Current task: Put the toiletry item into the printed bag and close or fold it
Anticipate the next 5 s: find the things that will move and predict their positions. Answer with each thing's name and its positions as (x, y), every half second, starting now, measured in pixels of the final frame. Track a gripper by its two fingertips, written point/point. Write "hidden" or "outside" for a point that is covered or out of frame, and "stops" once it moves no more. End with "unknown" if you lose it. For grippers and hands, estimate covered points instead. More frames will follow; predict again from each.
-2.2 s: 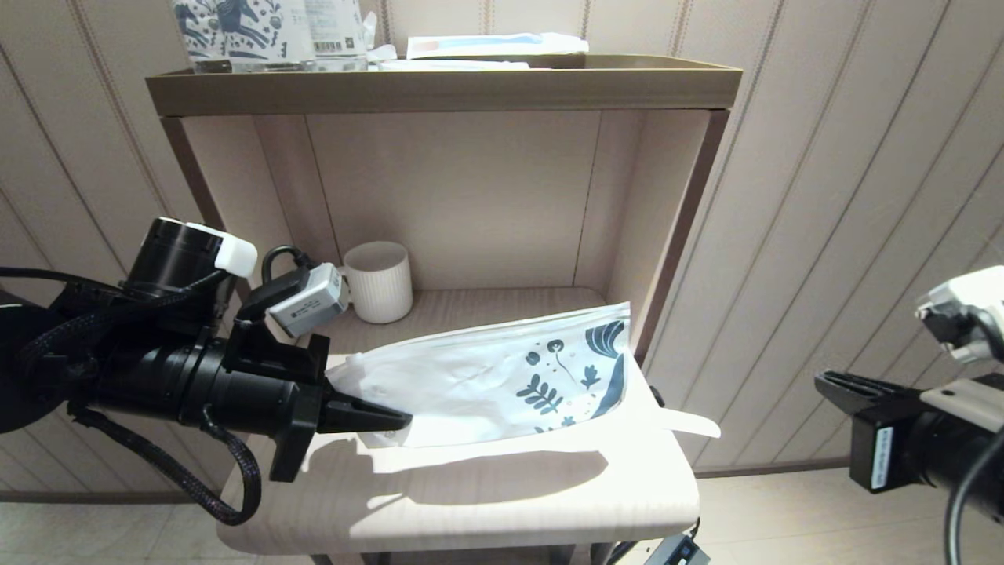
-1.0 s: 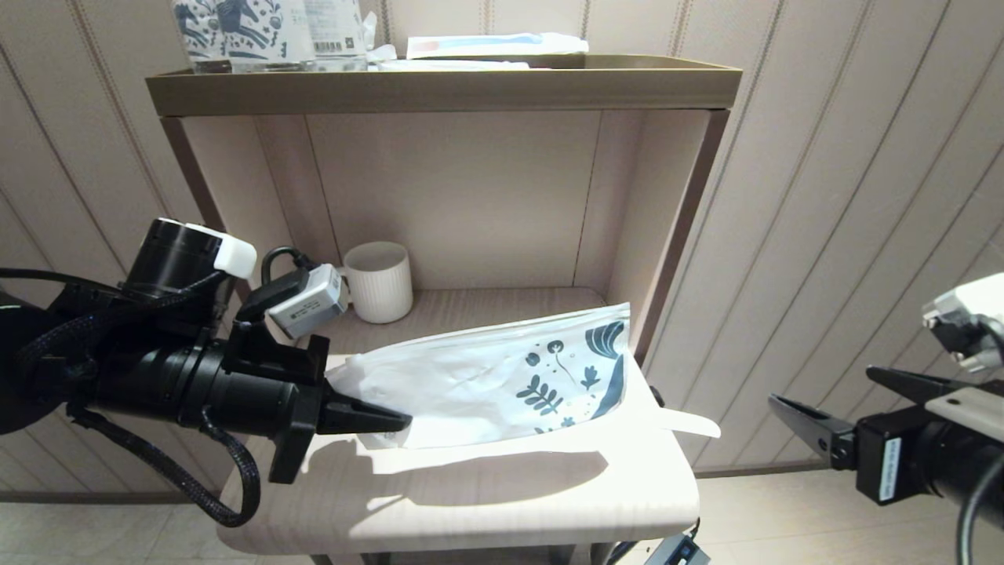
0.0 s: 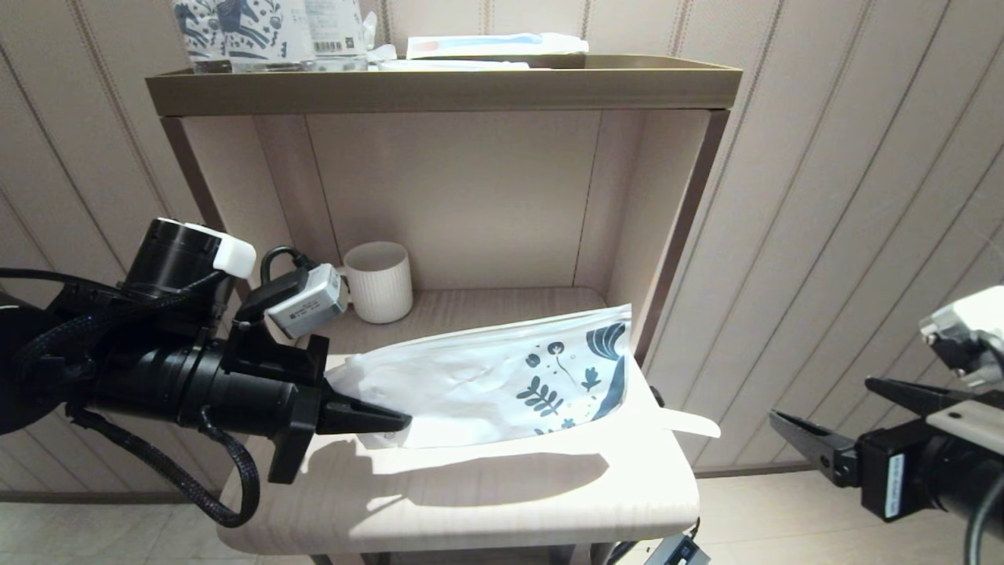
robot's right gripper: (765, 414)/(864, 382) (807, 402)/(824, 396) (812, 399)/(816, 398) (807, 401)/(811, 400) (810, 414)/(813, 412) (783, 426)/(841, 400) (771, 439)/(855, 401) (775, 464)/(867, 414) (775, 514)/(852, 436) (726, 493)/(794, 419) (700, 476)/(764, 404)

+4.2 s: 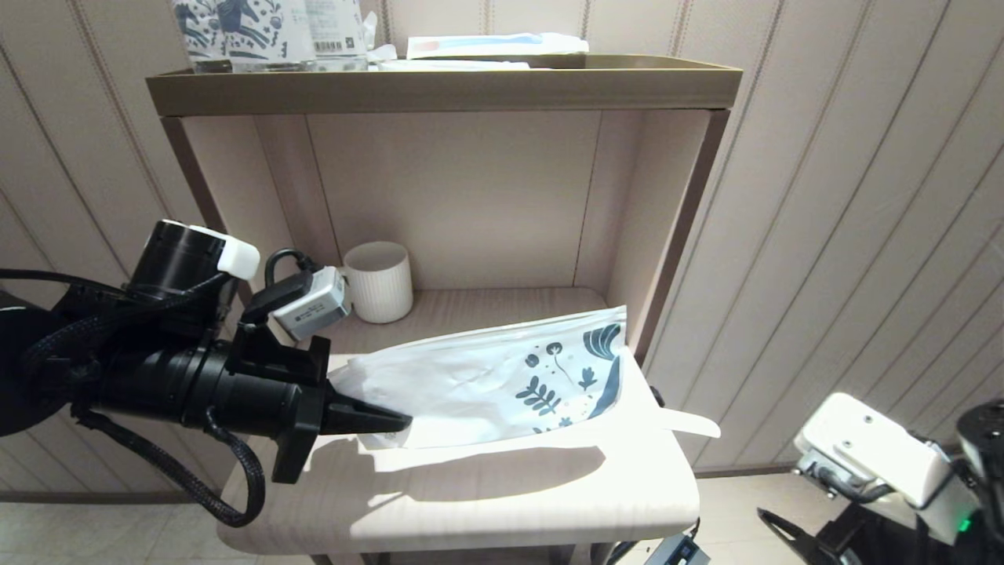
robot's right gripper: (758, 512)/(829, 432) (705, 468)/(775, 399) (707, 482)/(770, 407) (751, 521)/(797, 427) (740, 514)/(782, 420) (734, 509)/(774, 418) (704, 468)/(758, 387) (699, 393)/(795, 345) (714, 423)/(816, 401) (745, 455)/(827, 386) (761, 504)/(817, 415)

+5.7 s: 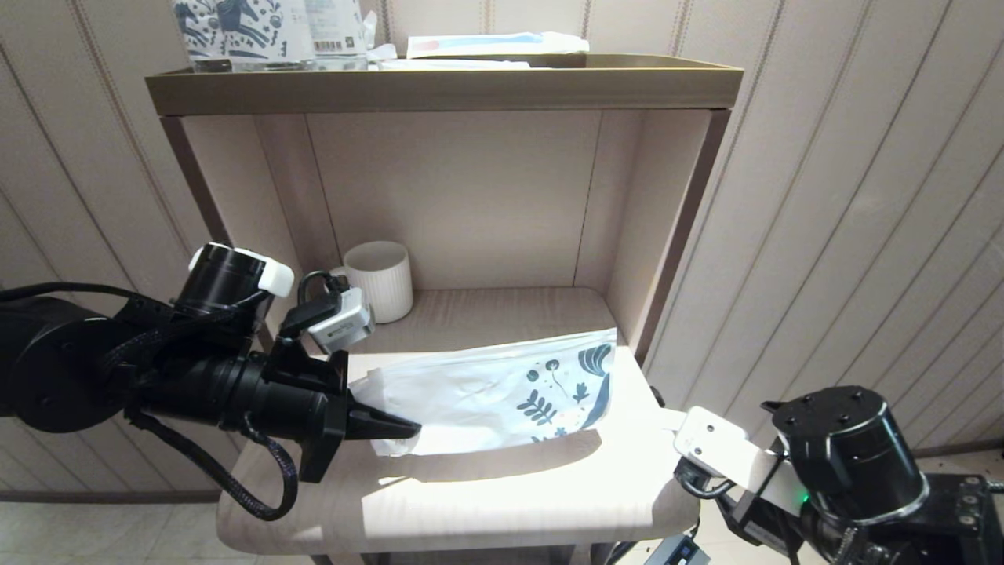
robot's right gripper: (715, 489)/(761, 406) (745, 498)/(772, 402) (722, 482)/(753, 391) (714, 487)/(740, 397) (703, 465)/(731, 379) (717, 473)/(741, 386) (708, 468)/(732, 382) (700, 462)/(725, 377) (697, 459)/(721, 374) (693, 460)/(716, 376) (690, 461)/(712, 377)

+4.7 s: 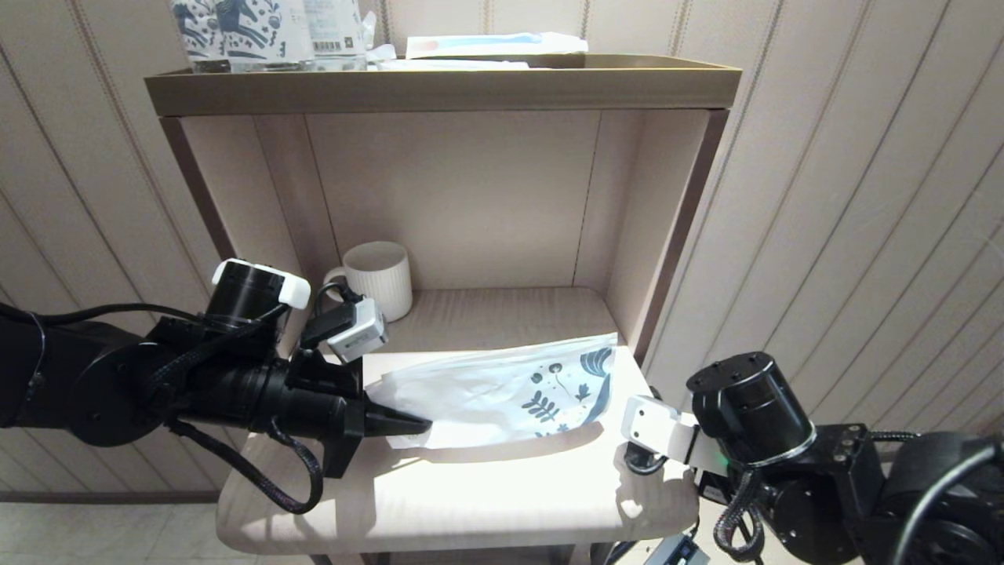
white bag with blue print: (499, 394) (499, 394) (497, 392) (499, 392) (499, 394) (498, 387) (497, 380) (496, 378) (495, 374) (504, 370) (520, 368)
white comb: (648, 416) (648, 416) (648, 416) (648, 416) (648, 416) (673, 342) (698, 268) (714, 209) (774, 140) (809, 153) (810, 230)
robot's left gripper: (431, 421)/(431, 423) (431, 421)/(431, 422) (431, 420)/(431, 422) (431, 420)/(431, 422) (431, 421)/(431, 423) (431, 414)/(431, 416) (427, 408)/(428, 410) (424, 405)/(425, 407) (423, 402)/(423, 404) (421, 402)/(421, 404) (453, 374)/(453, 376)
robot's right gripper: (691, 460)/(714, 376) (688, 461)/(711, 376) (687, 460)/(710, 376) (689, 438)/(699, 402) (693, 420)/(694, 417) (713, 378)/(714, 375) (733, 323)/(735, 321) (717, 290)/(720, 289) (735, 248)/(739, 247) (809, 254)/(813, 253) (882, 343)/(885, 340)

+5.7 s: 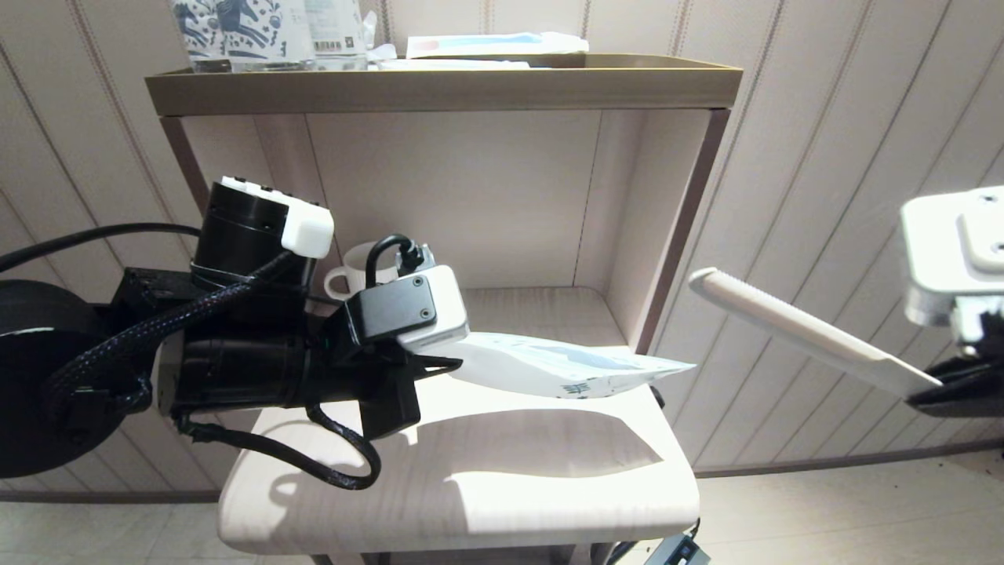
white bag with blue print: (541, 364) (549, 363) (545, 368) (542, 374) (559, 383) (575, 392) (594, 402) (597, 406) (597, 408) (596, 406) (591, 393)
white comb: (813, 333) (752, 367) (723, 376) (699, 384) (687, 387) (668, 393) (660, 402) (651, 399) (655, 388) (726, 359) (750, 380)
robot's left gripper: (462, 357)/(462, 359) (470, 355)/(471, 358) (471, 358)/(472, 360) (474, 364)/(474, 367) (484, 367)/(485, 369) (486, 367)/(487, 370) (502, 367)/(503, 369) stops
robot's right gripper: (913, 407)/(912, 402) (871, 427)/(870, 422) (817, 436)/(816, 431) (816, 438)/(815, 433) (803, 437)/(802, 432) (782, 439)/(781, 435) (767, 437)/(766, 432) (756, 439)/(756, 435) (751, 423)/(750, 419) (842, 409)/(841, 404) (860, 431)/(860, 425)

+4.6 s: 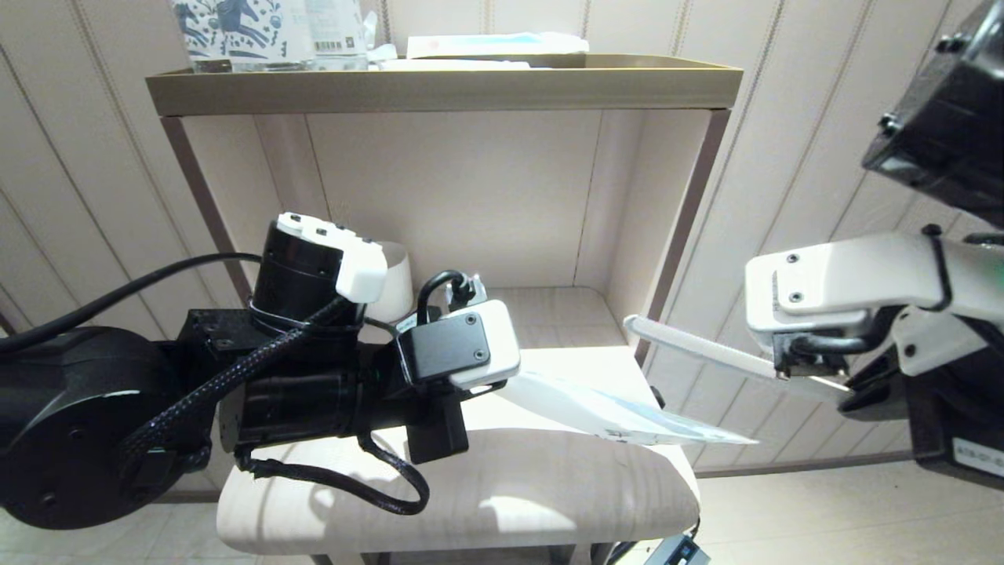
white bag with blue print: (596, 405) (590, 391) (585, 386) (584, 386) (584, 386) (586, 388) (590, 392) (598, 401) (605, 406) (610, 404) (615, 399)
white comb: (734, 359) (754, 386) (767, 418) (740, 422) (707, 406) (680, 398) (658, 398) (649, 405) (650, 408) (656, 405) (664, 397)
robot's left gripper: (507, 376)/(507, 378) (506, 368)/(507, 371) (505, 361)/(506, 364) (505, 364)/(505, 366) (504, 364)/(505, 367) (507, 359)/(508, 361) (511, 364)/(512, 367) (519, 372)/(519, 375) (524, 378)/(525, 380) (526, 382)/(527, 384) (530, 374)/(530, 376)
robot's right gripper: (846, 414)/(845, 409) (866, 442)/(865, 437) (906, 488)/(904, 483) (858, 487)/(857, 481) (821, 456)/(821, 452) (790, 449)/(789, 444) (762, 439)/(762, 434) (752, 444)/(752, 440) (750, 449)/(749, 444) (762, 433)/(762, 429) (769, 428)/(768, 424)

